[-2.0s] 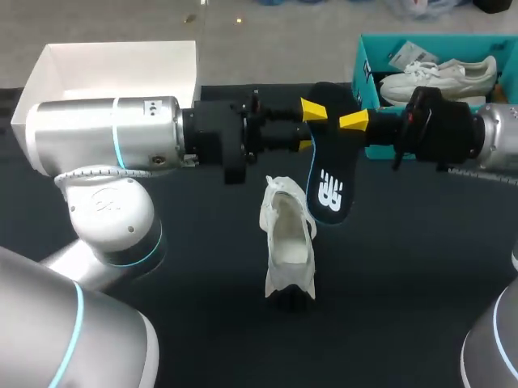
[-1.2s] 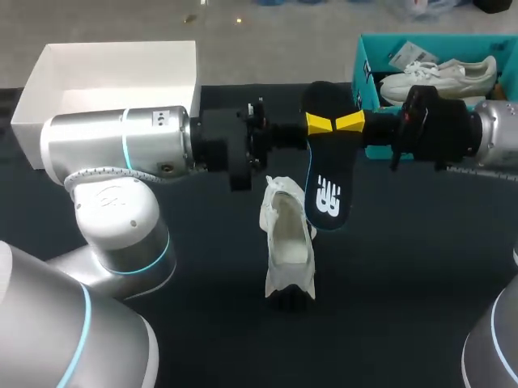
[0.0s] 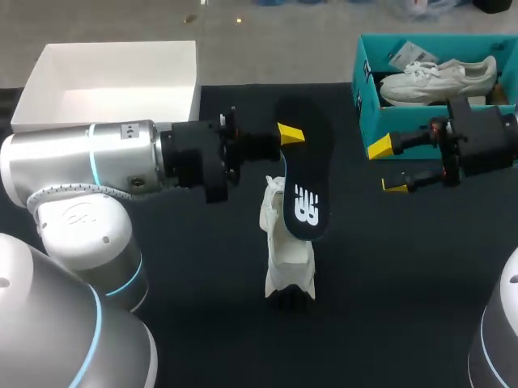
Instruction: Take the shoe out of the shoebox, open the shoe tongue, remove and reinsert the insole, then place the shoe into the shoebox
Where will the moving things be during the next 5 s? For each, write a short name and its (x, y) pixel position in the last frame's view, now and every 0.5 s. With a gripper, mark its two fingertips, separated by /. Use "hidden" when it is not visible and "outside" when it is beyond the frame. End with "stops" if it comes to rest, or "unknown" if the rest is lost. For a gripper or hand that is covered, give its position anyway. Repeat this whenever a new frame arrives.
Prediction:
black insole with blue underside: (306, 167) (307, 166) (306, 165) (306, 170) (303, 178) (283, 198) (267, 239) (269, 249) stops
robot's left gripper: (302, 137)/(302, 140) (303, 138)/(303, 141) (303, 135)/(303, 138) (303, 135)/(303, 138) (301, 155)/(301, 159) (290, 193)/(289, 197) (265, 234)/(264, 238) (268, 241)/(267, 244) (275, 235)/(274, 238) (282, 229)/(281, 232) (271, 238)/(271, 242)
robot's right gripper: (369, 156)/(382, 183) (435, 149)/(452, 180) (446, 155)/(463, 188) stops

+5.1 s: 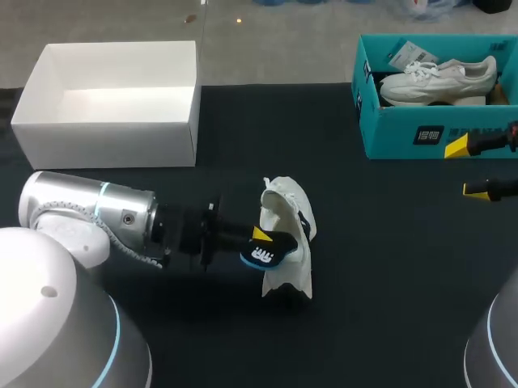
black insole with blue underside: (272, 248) (284, 247) (297, 245) (309, 244) (307, 242) (305, 242) (308, 238) (299, 242) (294, 247) (289, 252) (286, 253)
robot's left gripper: (271, 242)/(270, 246) (283, 225)/(283, 229) (307, 231)/(307, 235) (311, 239)/(310, 243) (311, 230)/(311, 233) (307, 239)/(306, 242) (312, 231)/(311, 235) (299, 244)/(299, 248) (295, 258)/(295, 262) (285, 256)/(285, 260) (284, 253)/(284, 256)

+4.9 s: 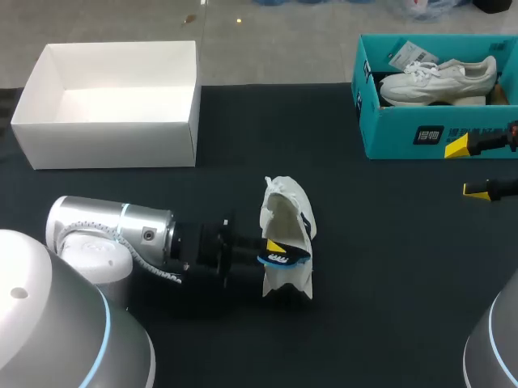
black insole with blue underside: (286, 254) (288, 251) (288, 254) (288, 252) (290, 247) (293, 248) (292, 246) (290, 245) (289, 244) (288, 241) (288, 240)
robot's left gripper: (285, 255)/(285, 258) (285, 247)/(284, 252) (289, 235)/(286, 260) (284, 253)/(284, 257) (282, 249)/(282, 252) (291, 243)/(291, 246) (285, 246)/(285, 249) (286, 238)/(286, 246) (291, 239)/(291, 259) (288, 246)/(288, 249) (284, 241)/(284, 244)

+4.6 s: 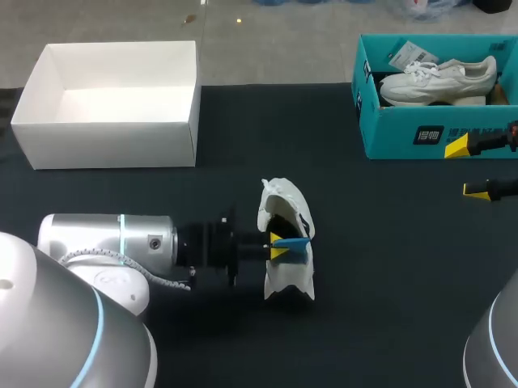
robot's left gripper: (287, 246)/(287, 249) (284, 241)/(284, 244) (292, 231)/(294, 256) (288, 246)/(289, 249) (288, 240)/(288, 243) (290, 235)/(291, 251) (290, 243)/(290, 247) (288, 240)/(289, 244) (293, 233)/(295, 248) (286, 245)/(286, 248) (297, 246)/(297, 249)

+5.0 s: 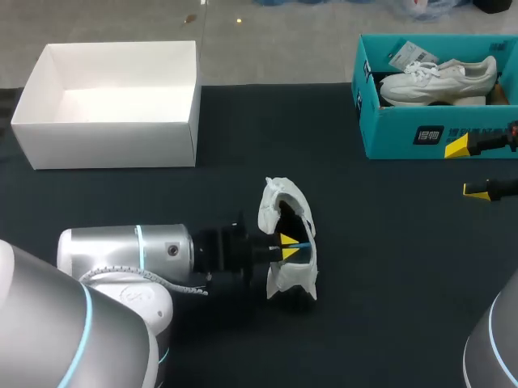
robot's left gripper: (297, 246)/(297, 249) (289, 240)/(290, 250) (292, 248)/(292, 250) (293, 232)/(295, 253) (286, 219)/(286, 240) (279, 218)/(279, 219) (270, 227)/(270, 227) (271, 225)/(271, 226) (289, 238)/(289, 239) (295, 252)/(294, 252) (292, 272)/(291, 272)

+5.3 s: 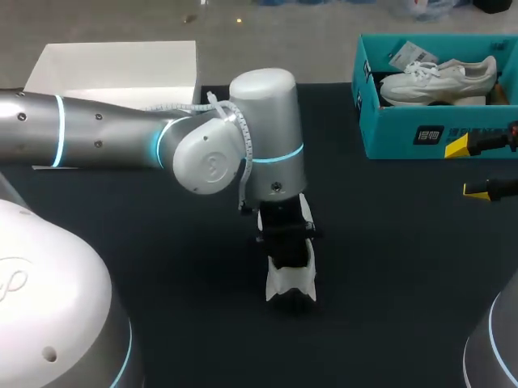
robot's left gripper: (292, 282)/(291, 282) (294, 278)/(294, 278) (293, 284)/(292, 284) (293, 273)/(292, 273) (287, 273)/(286, 273) (290, 254)/(289, 254) (291, 241)/(277, 242) (303, 233)/(262, 235) (302, 213)/(261, 215) (285, 205)/(272, 206) (278, 226)/(278, 226)

